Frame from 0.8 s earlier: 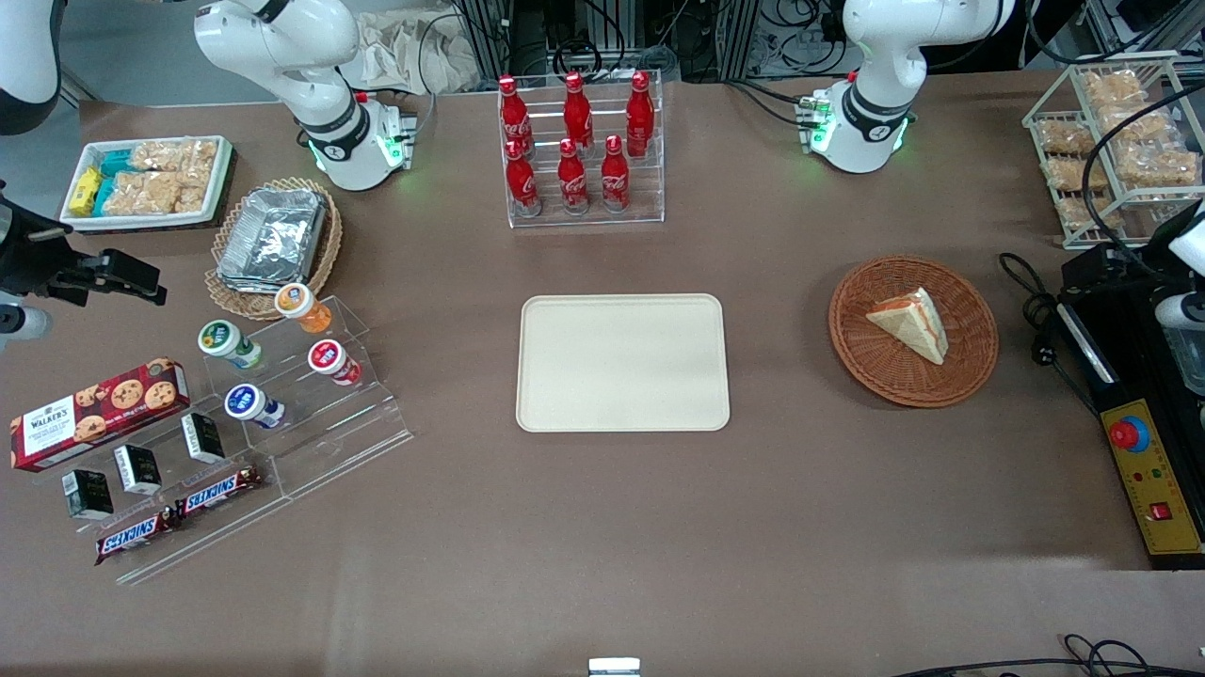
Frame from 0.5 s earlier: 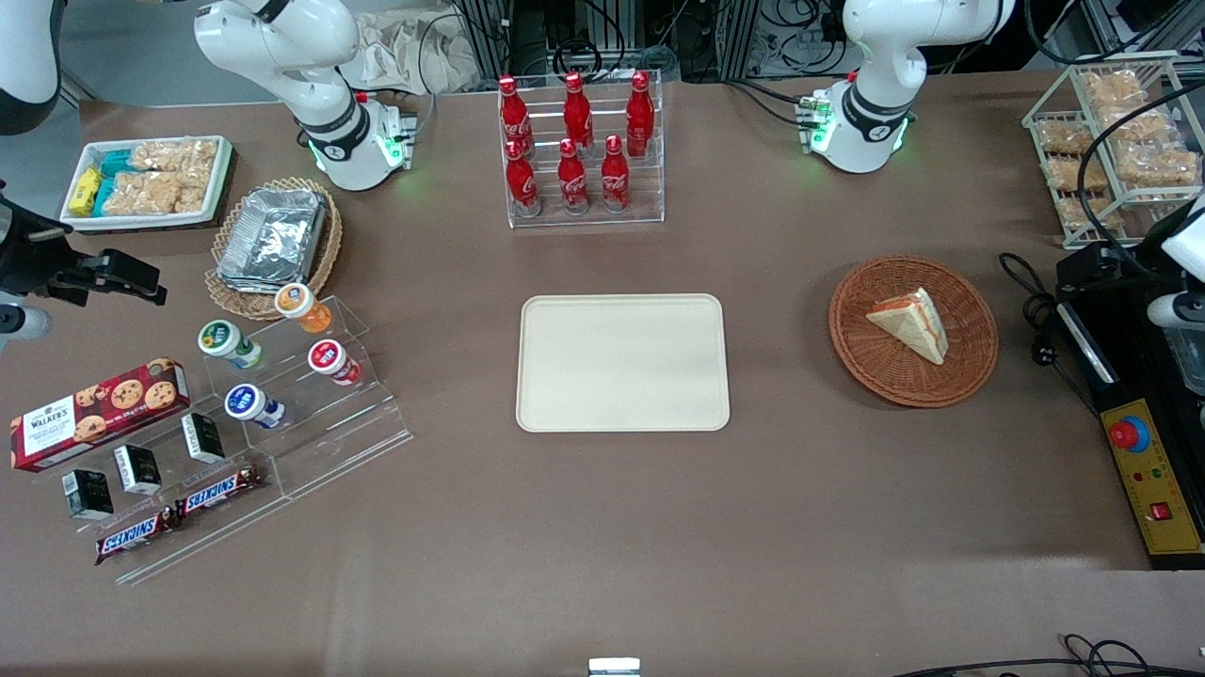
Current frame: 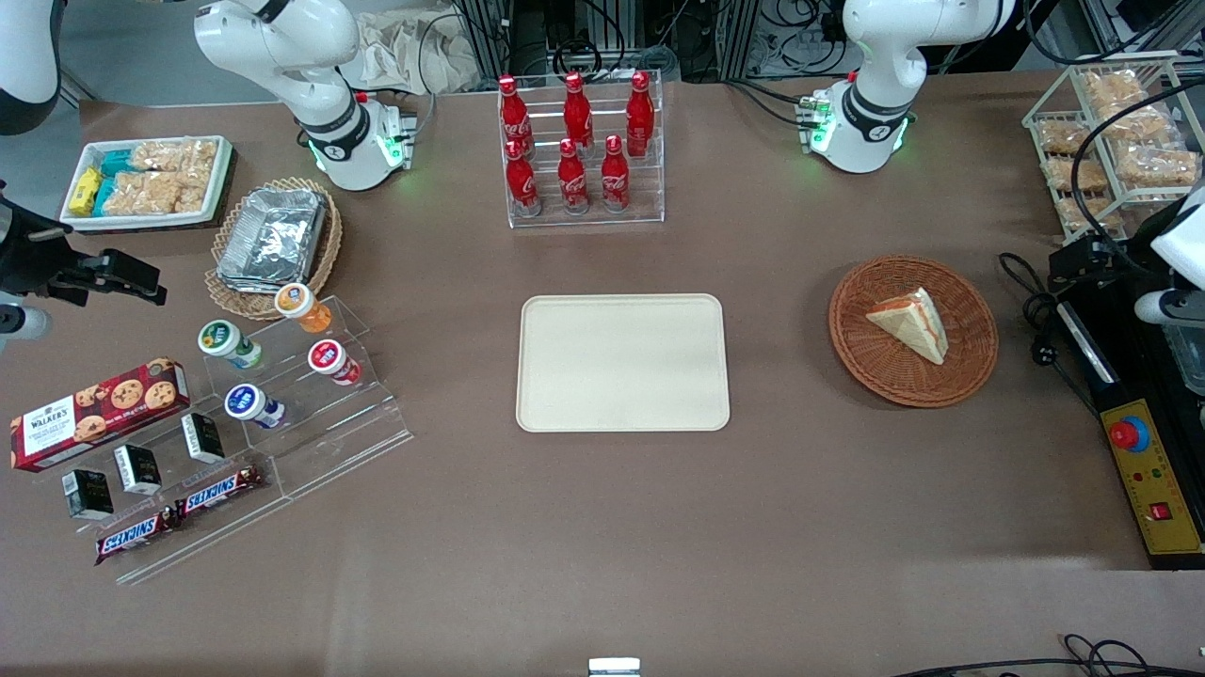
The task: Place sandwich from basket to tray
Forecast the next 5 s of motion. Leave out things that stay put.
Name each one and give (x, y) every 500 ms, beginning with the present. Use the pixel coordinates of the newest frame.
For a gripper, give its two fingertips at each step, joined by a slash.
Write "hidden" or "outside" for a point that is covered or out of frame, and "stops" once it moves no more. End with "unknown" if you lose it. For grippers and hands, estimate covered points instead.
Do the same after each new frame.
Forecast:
triangular sandwich: (911, 323) (911, 323) (911, 323) (911, 323) (911, 323) (911, 323) (911, 323) (914, 321) (935, 315) (945, 308) (850, 320)
gripper: (1051, 285)/(1129, 291) (1023, 269)/(1094, 270) (974, 278)/(1029, 265) (954, 296)/(993, 269) (924, 324)/(950, 289) (909, 331)/(930, 292) (900, 336)/(920, 299) (902, 328)/(910, 311) (925, 317)/(935, 302) (943, 307)/(957, 293) (836, 306)/(853, 298)

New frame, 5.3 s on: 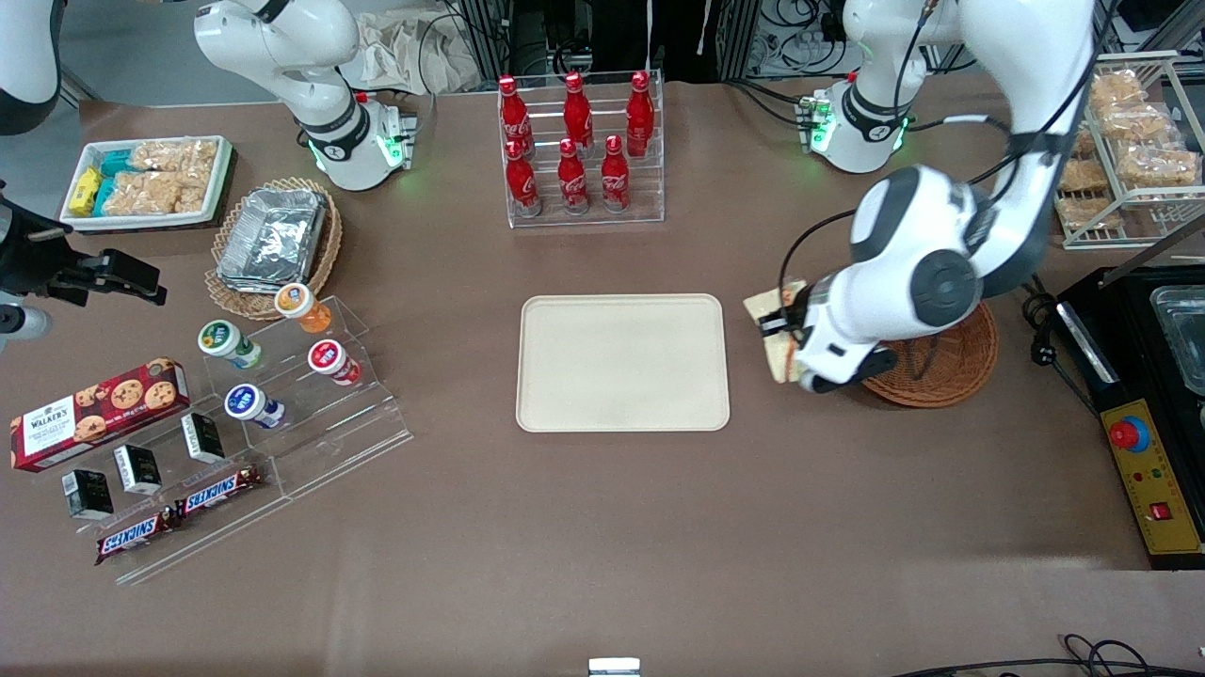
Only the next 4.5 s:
triangular sandwich: (780, 329) hidden hidden hidden hidden hidden (708, 361) stops
gripper: (769, 324)/(787, 318) (722, 341)/(739, 338) (702, 345)/(719, 344) (698, 352)/(725, 350) (702, 359)/(753, 354) (778, 357)/(837, 344) (893, 355)/(959, 344) (1005, 329)/(1078, 326) (1055, 312)/(1132, 311) (1054, 310)/(1131, 309)

